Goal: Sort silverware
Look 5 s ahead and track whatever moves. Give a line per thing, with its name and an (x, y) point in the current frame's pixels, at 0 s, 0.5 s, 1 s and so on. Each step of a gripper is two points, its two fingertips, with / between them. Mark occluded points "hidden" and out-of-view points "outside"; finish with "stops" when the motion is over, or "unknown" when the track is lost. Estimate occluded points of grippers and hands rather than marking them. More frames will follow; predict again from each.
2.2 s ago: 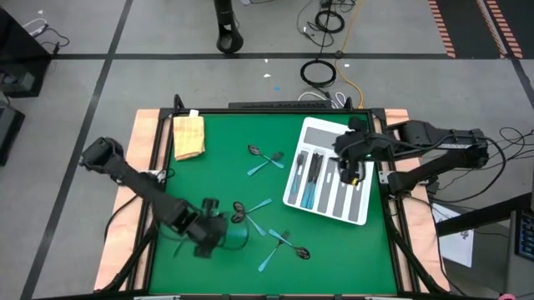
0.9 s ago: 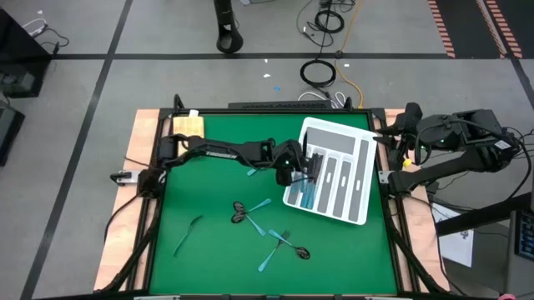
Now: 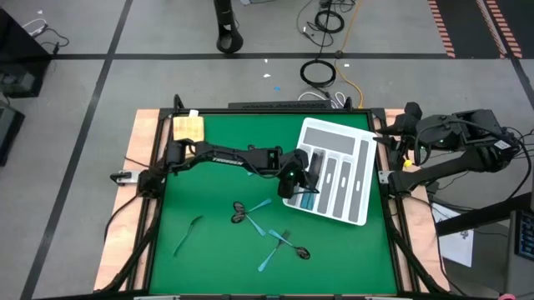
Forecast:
blue-handled spoon: (251, 211) (251, 211) (251, 211) (251, 211) (251, 211) (251, 211) (251, 211) (251, 211) (258, 207) (291, 190) (325, 172)
robot's left gripper: (312, 184)/(309, 182) (320, 152)/(318, 155) (255, 172)/(257, 177) (258, 194)/(260, 198) (253, 204)/(255, 208) (252, 214)/(252, 219) (253, 209)/(253, 213) (249, 207)/(250, 211) (250, 211)/(250, 212) (263, 199)/(263, 199) (325, 169)/(325, 169)
robot's right gripper: (373, 138)/(375, 132) (372, 140)/(374, 134) (372, 140)/(374, 134) (371, 146)/(374, 135) (371, 147)/(375, 135) (372, 147)/(376, 135) (370, 154)/(373, 142) (365, 156)/(368, 144) stops

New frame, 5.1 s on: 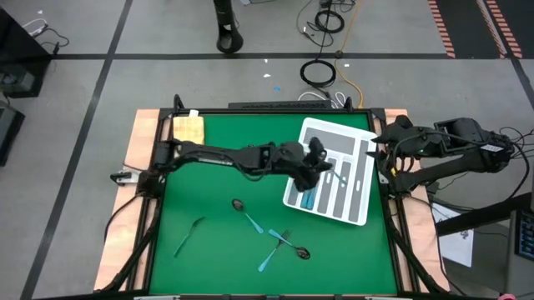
blue-handled spoon: (331, 168) (328, 184) (325, 184) (325, 184) (325, 185) (325, 186) (325, 189) (325, 192) stops
robot's left gripper: (332, 168)/(332, 168) (329, 183)/(329, 183) (321, 184)/(321, 184) (324, 184)/(323, 184) (323, 187)/(323, 187) (327, 185)/(325, 185) (325, 182)/(323, 182) (308, 156)/(307, 160) (262, 165)/(262, 169) (254, 180)/(254, 184) (253, 181)/(253, 186)
robot's right gripper: (366, 153)/(371, 142) (367, 152)/(372, 142) (365, 151)/(370, 141) (365, 153)/(370, 141) (365, 153)/(370, 141) (365, 153)/(370, 140) (365, 153)/(370, 140) (352, 187)/(355, 176) (338, 202)/(340, 191) (336, 206)/(339, 196) (329, 211)/(331, 201)

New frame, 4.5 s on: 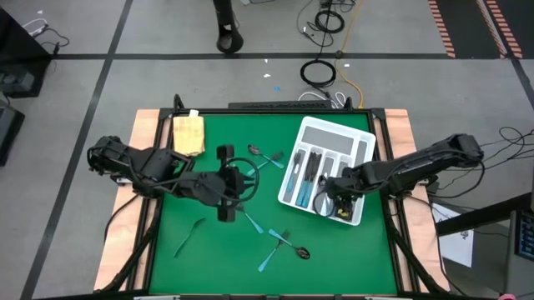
robot's right gripper: (336, 206)/(339, 196) (329, 211)/(331, 201) (325, 207)/(326, 197) (334, 206)/(336, 196) (323, 209)/(325, 199) (335, 203)/(337, 193) (332, 208)/(334, 198) (320, 209)/(322, 198) (316, 196)/(319, 186) (319, 191)/(321, 181) (322, 184)/(326, 174)

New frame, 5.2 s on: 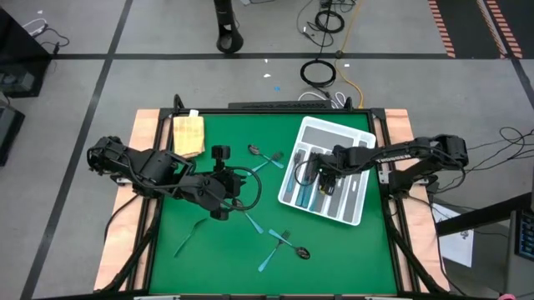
blue-handled spoon: (290, 244) (290, 244) (290, 244) (290, 244) (290, 244) (290, 244) hidden (300, 226) (310, 209) (323, 187) (327, 187)
blue-handled fork: (275, 251) (275, 251) (275, 251) (275, 251) (275, 251) (277, 249) (284, 242) stops
robot's left gripper: (245, 177)/(245, 181) (245, 177)/(244, 181) (242, 176)/(242, 180) (242, 176)/(243, 179) (241, 186)/(242, 190) (232, 192)/(233, 196) (226, 199)/(226, 203) (227, 197)/(227, 201) (228, 194)/(228, 198) (229, 191)/(229, 195) (229, 188)/(230, 192)
robot's right gripper: (323, 177)/(327, 168) (322, 182)/(326, 173) (330, 170)/(335, 161) (318, 190)/(320, 181) (301, 237)/(301, 226) (285, 251)/(287, 238) (293, 246)/(298, 234) (302, 236)/(303, 235) (312, 198)/(312, 198) (329, 181)/(329, 181) (342, 174)/(342, 174)

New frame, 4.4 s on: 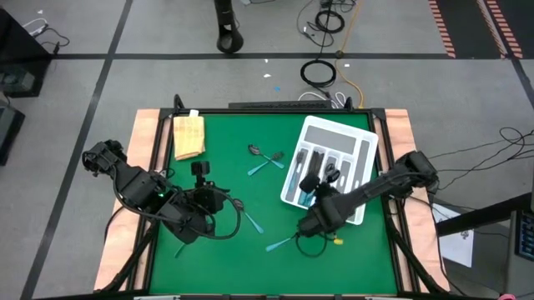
blue-handled spoon: (322, 187) (326, 187) (330, 188) (335, 191) stops
robot's right gripper: (324, 184)/(324, 184) (343, 173)/(343, 173) (333, 181)/(333, 181) (340, 175)/(335, 168) (349, 187)/(349, 178) (344, 179)/(344, 170) (340, 175)/(341, 166) (340, 176)/(341, 167) (343, 175)/(345, 167) (342, 178)/(345, 171) (342, 179)/(344, 175)

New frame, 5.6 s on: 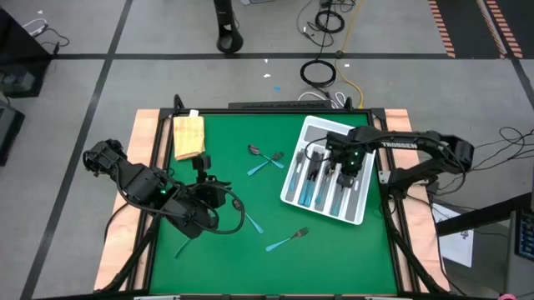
blue-handled spoon: (339, 191) (340, 185) (328, 180) stops
robot's left gripper: (230, 183)/(231, 187) (230, 183)/(231, 187) (230, 183)/(231, 187) (230, 183)/(231, 187) (230, 183)/(231, 187) (231, 183)/(231, 187) (231, 184)/(231, 187) (222, 179)/(222, 183) (214, 171)/(215, 175) (214, 166)/(215, 169) (213, 165)/(214, 169)
robot's right gripper: (348, 176)/(348, 176) (345, 168)/(346, 168) (341, 156)/(341, 156) (338, 158)/(338, 157) (332, 162)/(332, 162) (333, 160)/(334, 158) (322, 153)/(324, 148) (287, 135)/(289, 128) (283, 151)/(280, 145) (277, 155)/(274, 150) (274, 160)/(271, 154)

